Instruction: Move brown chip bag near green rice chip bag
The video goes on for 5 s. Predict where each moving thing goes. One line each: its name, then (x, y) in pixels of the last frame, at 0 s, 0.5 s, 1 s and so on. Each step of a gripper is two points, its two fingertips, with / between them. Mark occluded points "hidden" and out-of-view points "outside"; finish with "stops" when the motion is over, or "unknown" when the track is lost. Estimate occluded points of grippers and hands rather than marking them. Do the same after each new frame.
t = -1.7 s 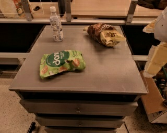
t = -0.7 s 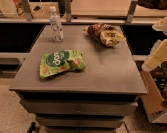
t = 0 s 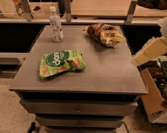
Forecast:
robot gripper with yellow fingers: (134, 62)/(158, 23) (128, 59)/(158, 24) (125, 58)/(157, 25) (121, 59)/(152, 29) (108, 63)/(131, 40) (96, 64)/(114, 46) (89, 62)/(111, 45) (89, 59)/(110, 42) (93, 55)/(113, 38) (96, 51)/(116, 34) (95, 49)/(115, 32)

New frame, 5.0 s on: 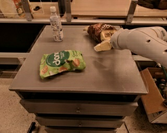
brown chip bag: (104, 35) (103, 34) (101, 33) (99, 33) (100, 34) (99, 35) (97, 38) (92, 41) (84, 42) (78, 43) (76, 44)
green rice chip bag: (62, 63) (62, 63) (62, 63) (62, 63) (62, 63) (62, 63) (62, 63) (61, 64) (56, 66) (52, 68) (51, 68)
robot gripper with yellow fingers: (95, 49)/(115, 32) (98, 44)/(112, 32) (101, 41)/(110, 32) (104, 40)/(108, 33) (107, 39)/(111, 33) (110, 39)/(113, 34) (109, 40)/(112, 34) (104, 41)/(107, 35) (94, 41)/(98, 35) (86, 41)/(90, 35) (84, 42)/(88, 36)

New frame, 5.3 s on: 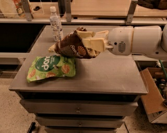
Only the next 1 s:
brown chip bag: (75, 44) (77, 47) (82, 54)
robot gripper with yellow fingers: (82, 42)/(87, 36) (80, 45)/(88, 35) (75, 53)/(92, 32)

